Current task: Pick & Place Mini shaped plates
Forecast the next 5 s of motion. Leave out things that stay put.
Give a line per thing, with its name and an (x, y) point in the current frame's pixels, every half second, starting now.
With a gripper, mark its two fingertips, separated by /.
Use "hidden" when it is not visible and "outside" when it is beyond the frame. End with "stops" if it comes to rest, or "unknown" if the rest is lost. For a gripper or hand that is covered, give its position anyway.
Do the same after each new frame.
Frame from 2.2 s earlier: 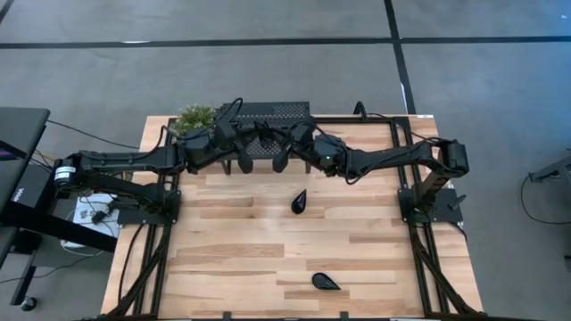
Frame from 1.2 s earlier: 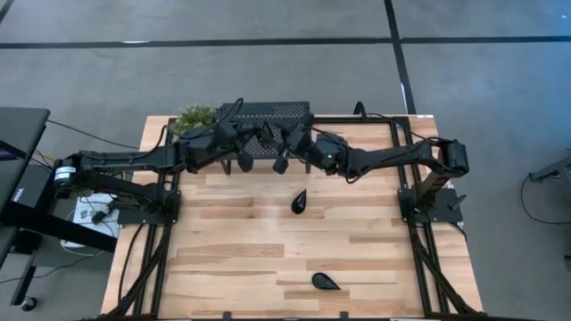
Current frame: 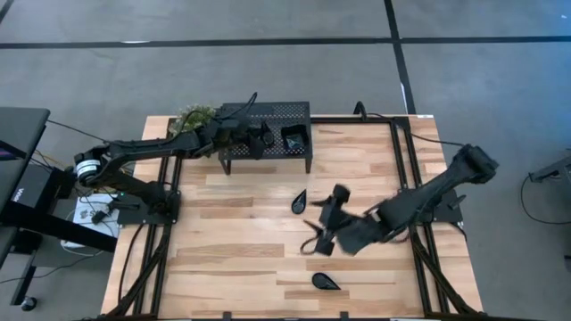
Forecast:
black teardrop plate: (299, 202) (299, 202) (299, 202) (299, 202) (299, 202) (298, 201) (296, 200) (290, 184) (277, 148) (270, 131) (268, 131)
robot's left gripper: (262, 131)/(262, 131) (260, 128)/(262, 130) (267, 139)/(269, 143) (266, 179)/(266, 182) (258, 195)/(258, 198) (259, 191)/(259, 194) (259, 191)/(260, 194) (259, 191)/(260, 194) (259, 200)/(259, 203) stops
robot's right gripper: (305, 219)/(311, 202) (288, 230)/(291, 214) (285, 222)/(288, 206) (286, 209)/(292, 195) (301, 202)/(311, 194) (298, 201)/(309, 196) (297, 200)/(304, 197) (286, 198)/(287, 197) (269, 151)/(269, 151) (271, 127)/(271, 127) (269, 127)/(269, 127)

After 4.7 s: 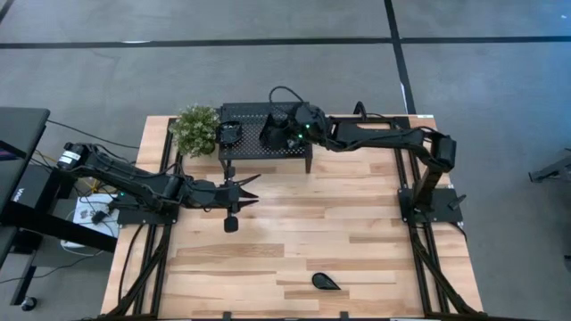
black square plate: (295, 137) (295, 137) (295, 137) (299, 140) (304, 142) (307, 145) (309, 147) (304, 144) (299, 140) (296, 138) (293, 136)
robot's right gripper: (271, 123)/(271, 123) (268, 127)/(268, 126) (266, 127)/(267, 127) (264, 126)/(266, 124) (262, 115)/(265, 113) (287, 163)/(288, 162) (326, 180)/(326, 180) (315, 157)/(315, 157) (310, 152)/(310, 152) (308, 147)/(308, 147) (305, 150)/(305, 150)

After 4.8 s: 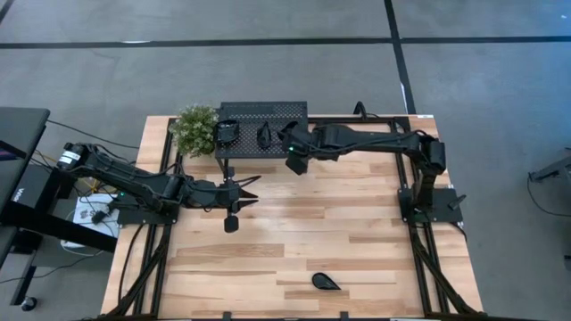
black teardrop plate: (325, 282) (325, 282) (325, 282) (325, 282) (325, 282) (321, 278) (305, 260) (289, 243) (285, 237) (282, 233) (281, 232)
robot's left gripper: (258, 197)/(258, 200) (258, 197)/(258, 200) (258, 197)/(258, 200) (258, 197)/(258, 200) (258, 197)/(258, 200) (258, 197)/(258, 200) (258, 198)/(258, 200) (270, 217)/(270, 220) (284, 220)/(283, 226) (284, 223)/(283, 229) (281, 224)/(280, 229)
robot's right gripper: (303, 145)/(303, 145) (304, 168)/(304, 168) (338, 206)/(338, 206) (333, 258)/(334, 256) (330, 283)/(334, 278) (331, 284)/(335, 279) (328, 278)/(328, 278) (296, 245)/(296, 245) (292, 233)/(293, 233) (287, 232)/(287, 231) (287, 232)/(287, 232)

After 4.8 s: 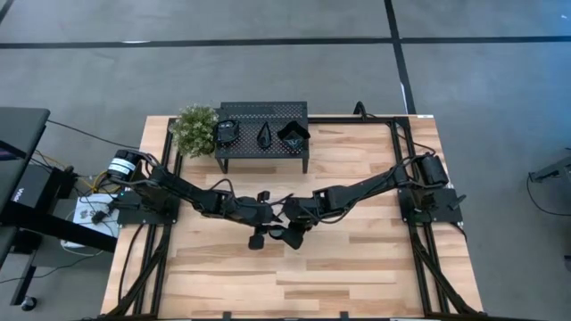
black teardrop plate: (281, 233) (281, 232) (280, 231) (280, 227) (277, 212) (268, 170) (260, 132) (264, 132) stops
robot's left gripper: (282, 224)/(281, 229) (280, 226)/(280, 227) (280, 226)/(280, 226) (280, 224)/(280, 224) (275, 207)/(275, 208) (249, 151)/(249, 151) (253, 129)/(253, 129) (259, 128)/(259, 128) (261, 132)/(262, 132) stops
robot's right gripper: (287, 232)/(287, 232) (286, 232)/(286, 232) (284, 228)/(285, 225) (283, 223)/(285, 220) (287, 193)/(289, 188) (313, 177)/(316, 171) (348, 148)/(352, 143) (334, 179)/(335, 175) (324, 174)/(324, 170) stops

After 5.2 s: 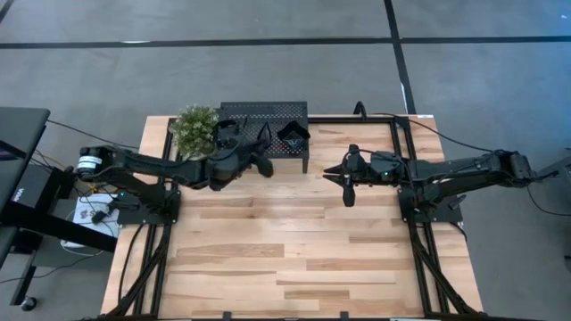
robot's left gripper: (267, 139)/(269, 141) (239, 158)/(241, 161) (206, 157)/(208, 160) (200, 160)/(201, 162) (205, 165)/(206, 167) (211, 172)/(212, 174) (213, 174)/(214, 177) (216, 177)/(217, 179) stops
robot's right gripper: (323, 176)/(323, 172) (323, 174)/(323, 170) (337, 174)/(338, 169) (371, 182)/(370, 177) (364, 186)/(363, 182) stops

